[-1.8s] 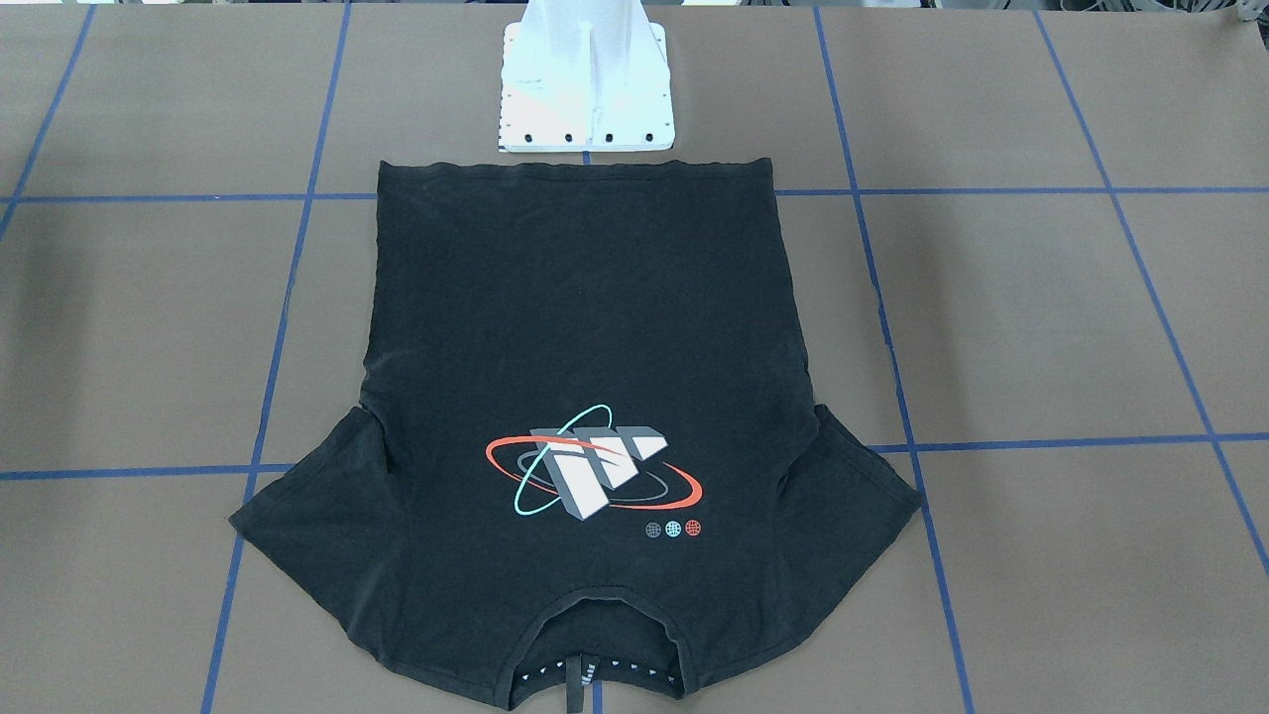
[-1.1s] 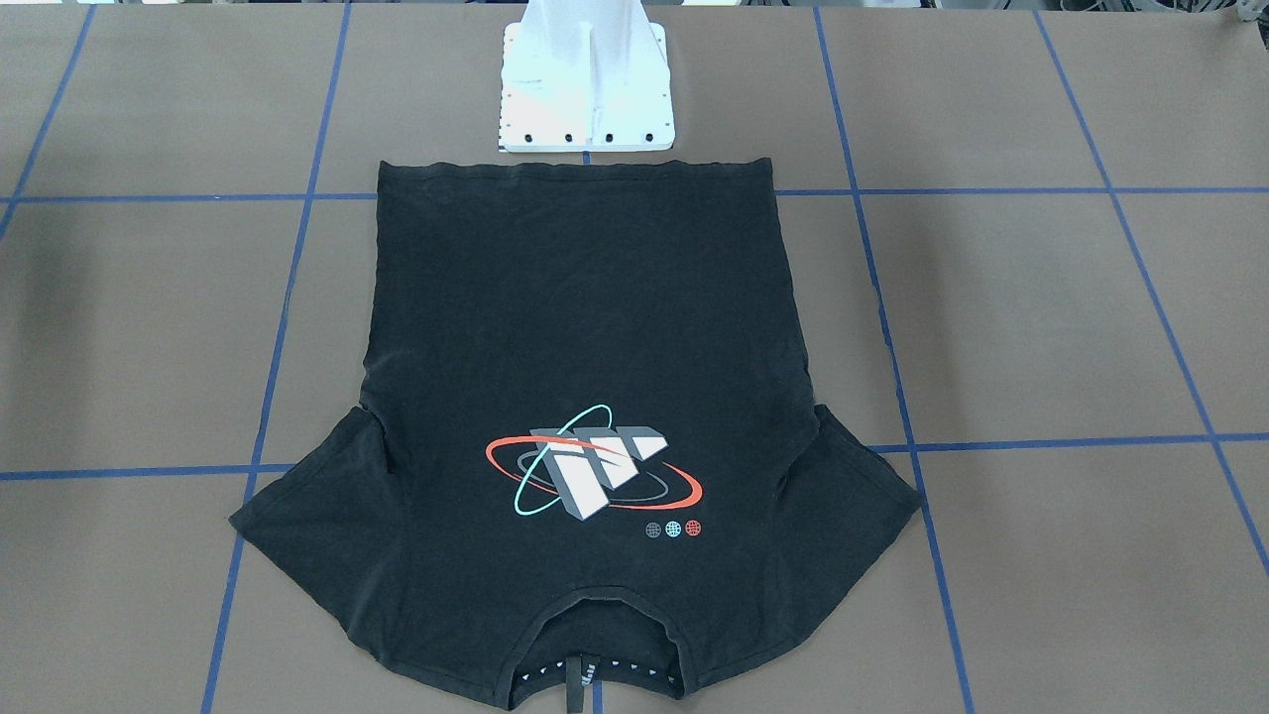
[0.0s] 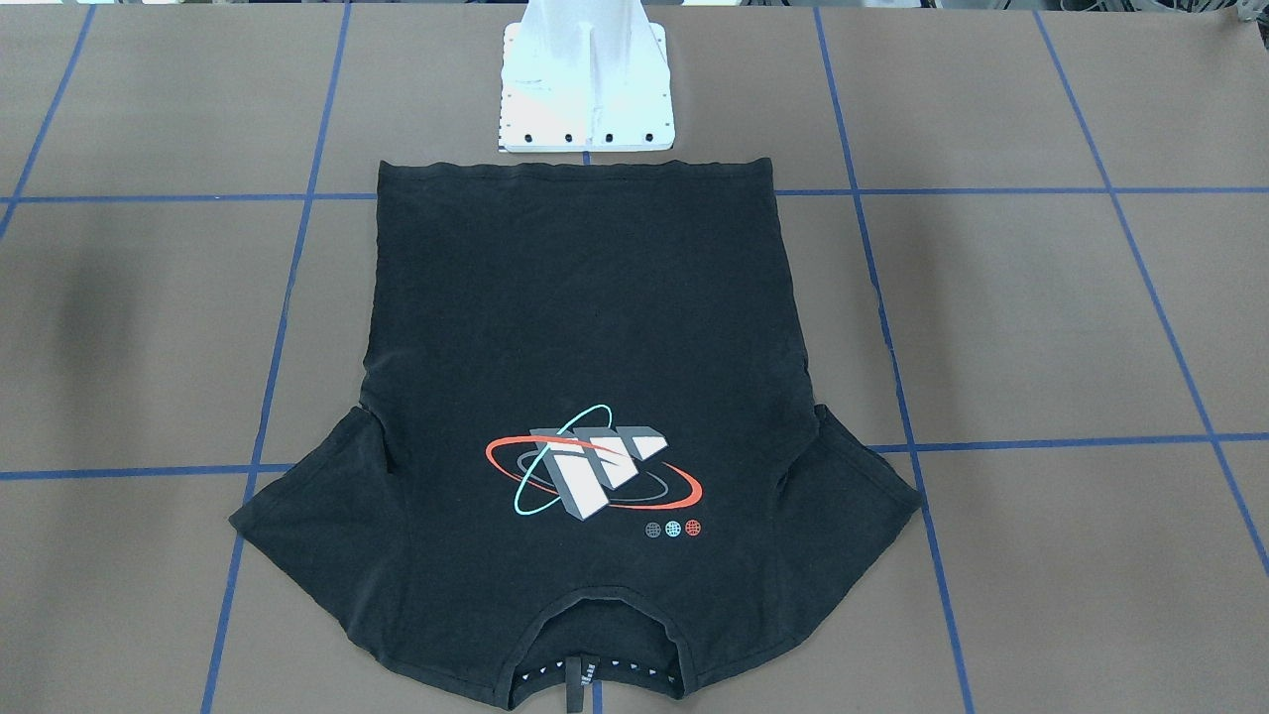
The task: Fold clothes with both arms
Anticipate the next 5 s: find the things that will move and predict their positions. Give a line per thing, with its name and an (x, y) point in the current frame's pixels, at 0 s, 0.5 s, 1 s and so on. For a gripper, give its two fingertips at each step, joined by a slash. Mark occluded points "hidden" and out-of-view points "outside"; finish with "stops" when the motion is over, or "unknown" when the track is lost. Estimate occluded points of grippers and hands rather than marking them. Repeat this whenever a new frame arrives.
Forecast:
robot's left gripper: outside outside outside outside outside outside outside outside outside outside outside/(1202, 356)
robot's right gripper: outside (68, 457)/outside (209, 507)/(130, 514) (244, 523)/(174, 523) (272, 517)/(207, 514) (268, 518)/(230, 512) (239, 524)/(238, 524) (351, 501)/(350, 501) (505, 494)/(504, 494) (529, 511)/(516, 508) (566, 493)/(500, 478)

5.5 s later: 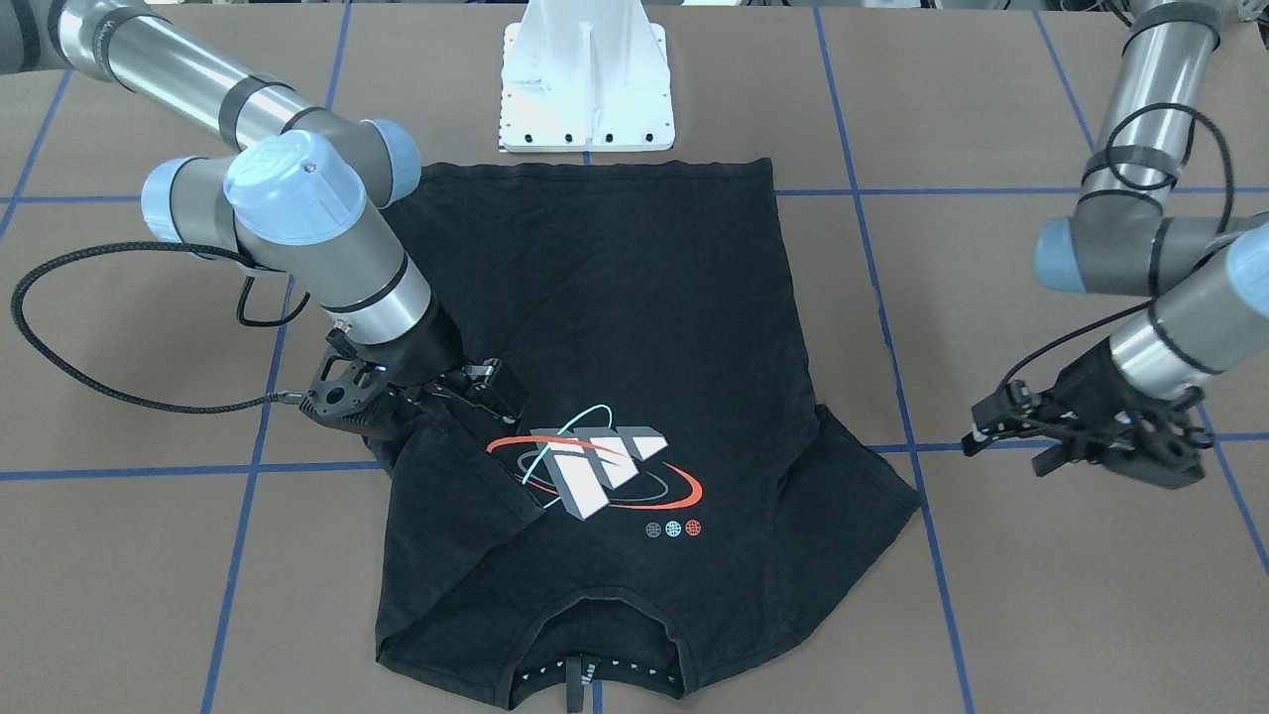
robot's left gripper: (1038, 468)/(972, 448) (955, 511)/(895, 497) (944, 517)/(899, 508) (932, 512)/(892, 503) (922, 508)/(903, 504) (907, 502)/(906, 502) (864, 485)/(864, 485) (786, 517)/(786, 517) (753, 523)/(753, 524) (743, 535)/(742, 535) (737, 538)/(725, 540)
robot's right gripper: (515, 431)/(445, 417) (498, 429)/(428, 415) (502, 430)/(433, 417) (505, 431)/(435, 418) (504, 432)/(435, 418) (501, 434)/(432, 420) (488, 442)/(418, 426) (481, 444)/(413, 428) stops

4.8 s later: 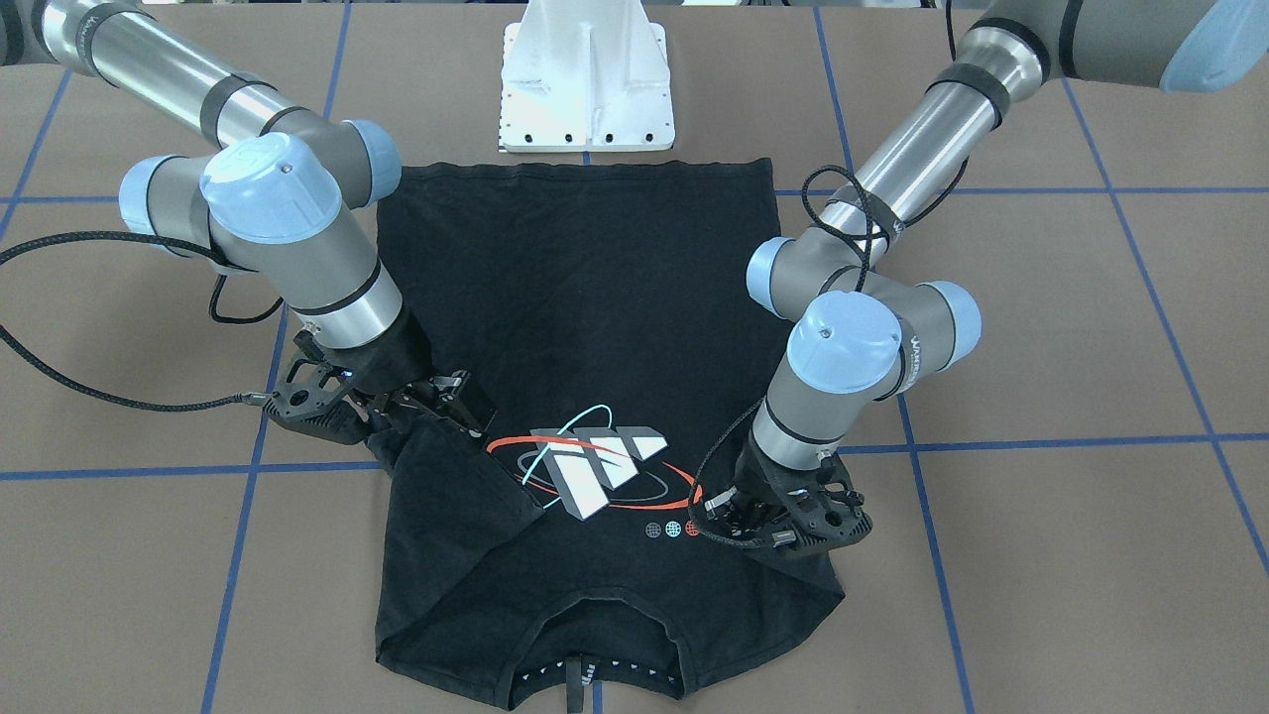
robot's left gripper: (735, 540)/(734, 540) (745, 514)/(691, 520) (804, 399)/(737, 393) (816, 353)/(753, 343) (819, 360)/(754, 349) (833, 373)/(766, 362) stops
robot's right gripper: (480, 444)/(411, 428) (454, 427)/(388, 411) (408, 322)/(354, 305) (385, 205)/(340, 184) (400, 159)/(363, 139) (401, 149)/(363, 129) (407, 151)/(368, 132) (401, 162)/(363, 143) (399, 165)/(365, 148) (402, 166)/(372, 151) (399, 167)/(377, 155)

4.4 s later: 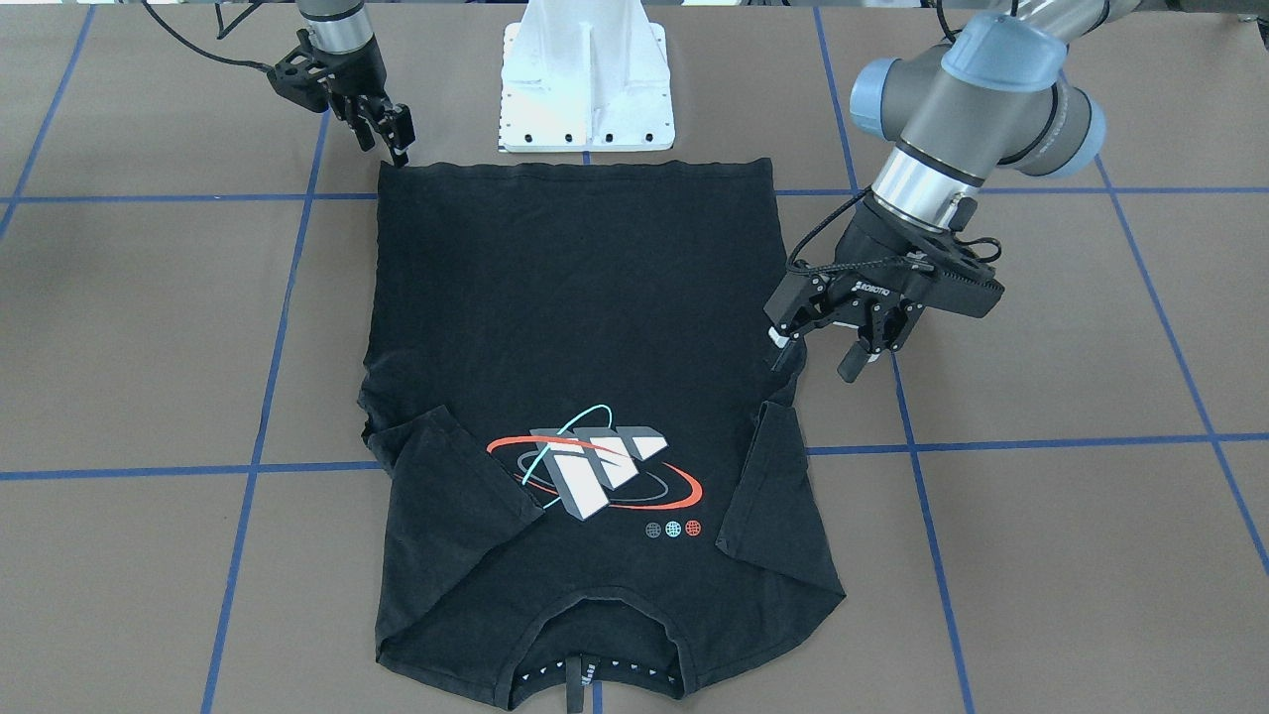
robot's left gripper: (840, 379)/(772, 368) (839, 379)/(771, 367) (838, 377)/(769, 365) (835, 333)/(772, 321) (825, 219)/(775, 213) (789, 168)/(743, 169) (778, 163)/(737, 167) stops
robot's right gripper: (402, 166)/(371, 150) (400, 167)/(375, 154) (392, 162)/(387, 160) (398, 142)/(398, 142) (403, 134)/(403, 134) (404, 135)/(404, 135) (400, 142)/(400, 142) stops

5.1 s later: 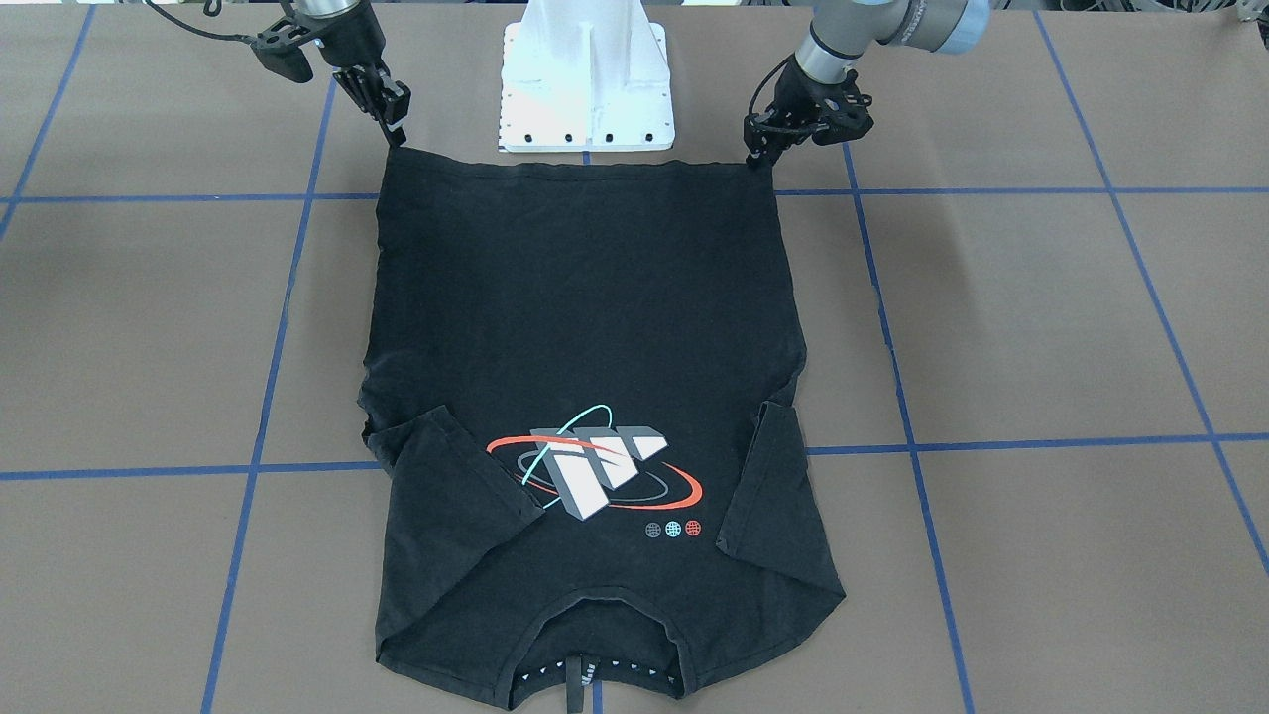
black printed T-shirt: (591, 424) (592, 420) (593, 417) (593, 423) (594, 432) (599, 456) (604, 480) (607, 497) (608, 504) (610, 514) (611, 518)
robot's left gripper: (766, 165)/(745, 169) (756, 158)/(755, 158) (746, 120)/(745, 120) (741, 116)/(741, 116) (787, 200)/(786, 200) (854, 282)/(853, 282) (872, 331)/(871, 331) (881, 391)/(880, 391) (894, 459)/(892, 459) (896, 534)/(895, 535) (904, 566)/(900, 567)
robot's right gripper: (400, 145)/(400, 145) (400, 145)/(400, 145) (398, 128)/(398, 128) (393, 106)/(393, 106) (407, 172)/(407, 172) (350, 306)/(350, 306) (288, 386)/(288, 386) (312, 477)/(312, 477) (312, 510)/(312, 510) (330, 544)/(330, 544) (335, 570)/(335, 570)

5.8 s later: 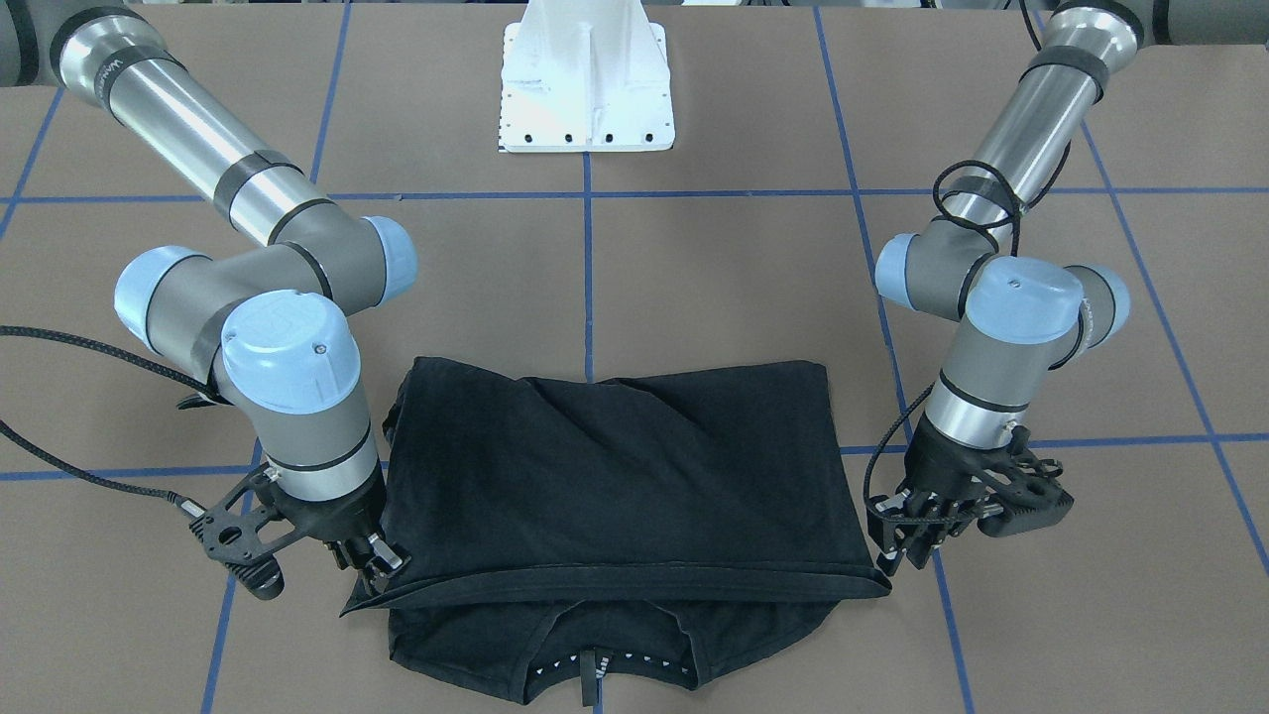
black printed T-shirt: (611, 520) (611, 520) (611, 520) (611, 520) (611, 520) (609, 516) (606, 511) (595, 498) (536, 437) (500, 351) (478, 298)
robot's left gripper: (912, 564)/(884, 570) (911, 557)/(884, 563) (917, 557)/(889, 562) (916, 557)/(888, 563) (915, 557)/(888, 563) (914, 557)/(886, 563) (915, 557)/(887, 563) (915, 557)/(887, 563) (904, 547)/(876, 552) (872, 491)/(845, 492) (816, 406)/(791, 406)
robot's right gripper: (375, 585)/(351, 564) (418, 461)/(383, 433) (418, 396)/(381, 371) (433, 381)/(401, 360) (433, 374)/(408, 358) (420, 368)/(415, 365) (420, 363)/(420, 363) (399, 326)/(399, 326) (354, 239)/(354, 239) (387, 115)/(387, 115) (395, 55)/(395, 55)

